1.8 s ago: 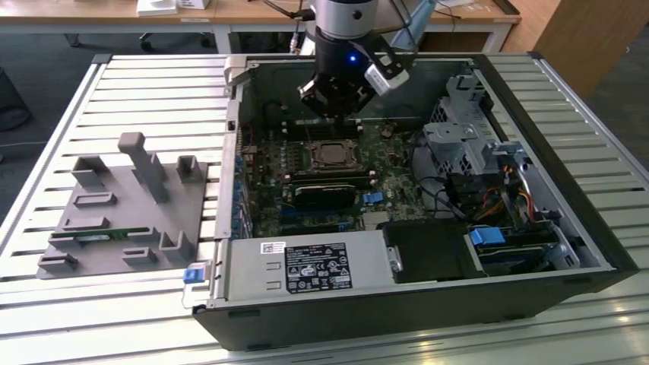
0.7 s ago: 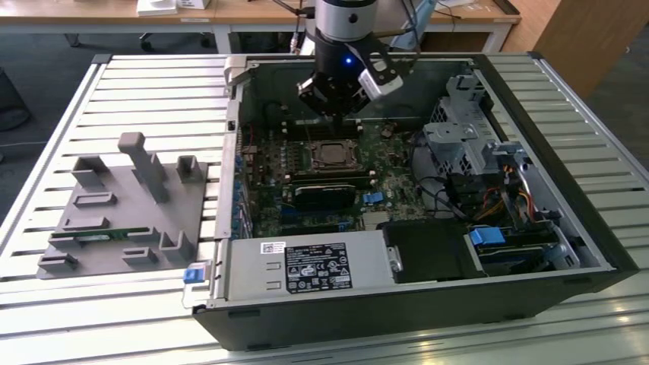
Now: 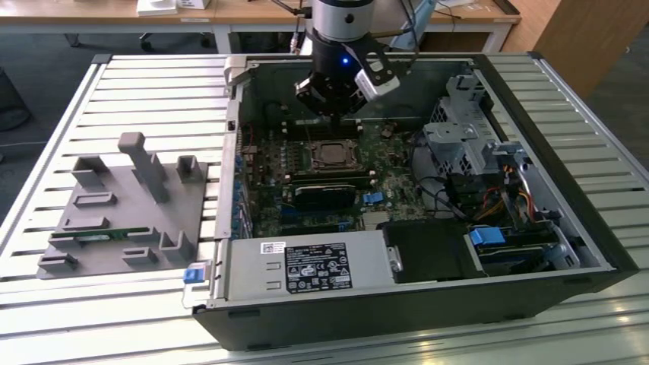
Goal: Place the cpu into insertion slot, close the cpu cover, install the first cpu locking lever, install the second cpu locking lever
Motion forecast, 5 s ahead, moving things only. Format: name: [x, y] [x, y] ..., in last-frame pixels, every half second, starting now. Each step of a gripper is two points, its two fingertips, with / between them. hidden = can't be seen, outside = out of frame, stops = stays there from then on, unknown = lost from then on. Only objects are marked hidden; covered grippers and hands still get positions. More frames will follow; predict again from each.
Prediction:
gripper: [333, 137]/[333, 137] [331, 137]/[331, 137] [325, 138]/[324, 138] [319, 138]/[319, 138] [317, 139]/[317, 139] [313, 140]/[313, 140] [311, 140]/[311, 140] [308, 140]/[307, 140] [304, 141]/[304, 141] stops

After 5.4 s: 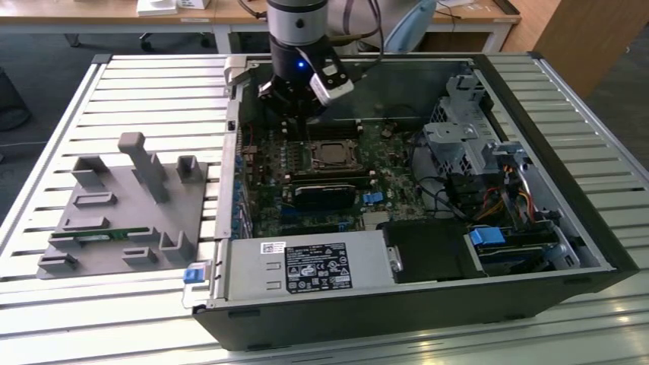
gripper: [301, 139]/[301, 139] [299, 139]/[299, 139] [298, 135]/[298, 135] [298, 134]/[297, 134] [298, 132]/[297, 132] [299, 132]/[298, 132] [301, 132]/[300, 132] [303, 132]/[303, 132] [304, 132]/[304, 132] [307, 131]/[307, 131] [314, 131]/[314, 131]

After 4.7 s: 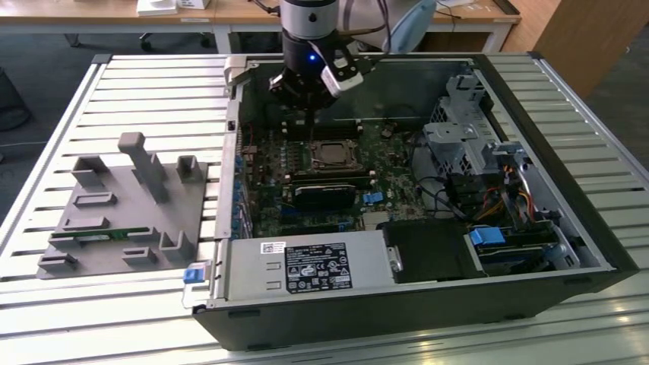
metal cpu locking lever: [312, 129] [320, 131] [326, 133] stops
gripper: [310, 131]/[310, 131] [318, 131]/[317, 131] [321, 128]/[321, 128] [321, 128]/[321, 128] [321, 129]/[321, 129] [321, 130]/[321, 130] [321, 132]/[321, 132] [324, 133]/[324, 133] [326, 134]/[326, 134] [329, 135]/[328, 135] [331, 135]/[331, 135]

